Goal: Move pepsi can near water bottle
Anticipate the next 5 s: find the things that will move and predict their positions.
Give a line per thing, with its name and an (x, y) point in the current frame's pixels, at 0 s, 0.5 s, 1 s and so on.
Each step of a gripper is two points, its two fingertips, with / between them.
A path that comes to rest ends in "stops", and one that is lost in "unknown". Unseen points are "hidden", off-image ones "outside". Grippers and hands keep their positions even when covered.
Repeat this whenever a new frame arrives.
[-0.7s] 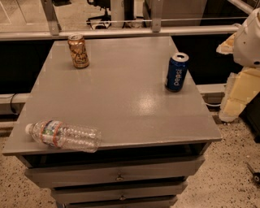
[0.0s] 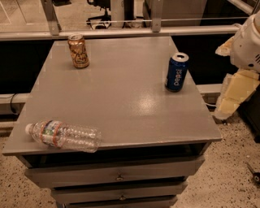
blue Pepsi can: (177, 72) (177, 72) (177, 72) (177, 72) (177, 72) (176, 71) (175, 69) (167, 70) (143, 76) (120, 83) (108, 92)
white gripper with yellow fingers: (220, 116)/(217, 52) (205, 106)/(214, 53) (189, 97)/(205, 51) (175, 89)/(195, 50) (166, 86)/(185, 53) (165, 79)/(183, 52) (165, 72)/(180, 51) (158, 69)/(172, 53) (133, 76)/(147, 56) (108, 85)/(122, 62) (96, 94)/(108, 70)

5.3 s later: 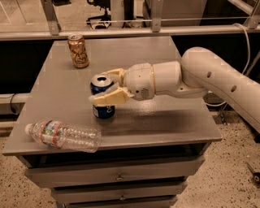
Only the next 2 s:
blue Pepsi can: (103, 97) (101, 101) (99, 105) (97, 107) (97, 107)
white gripper with yellow fingers: (91, 100)/(102, 75) (88, 105)/(96, 78) (86, 111)/(91, 82) (89, 116)/(92, 79) (103, 121)/(106, 65)

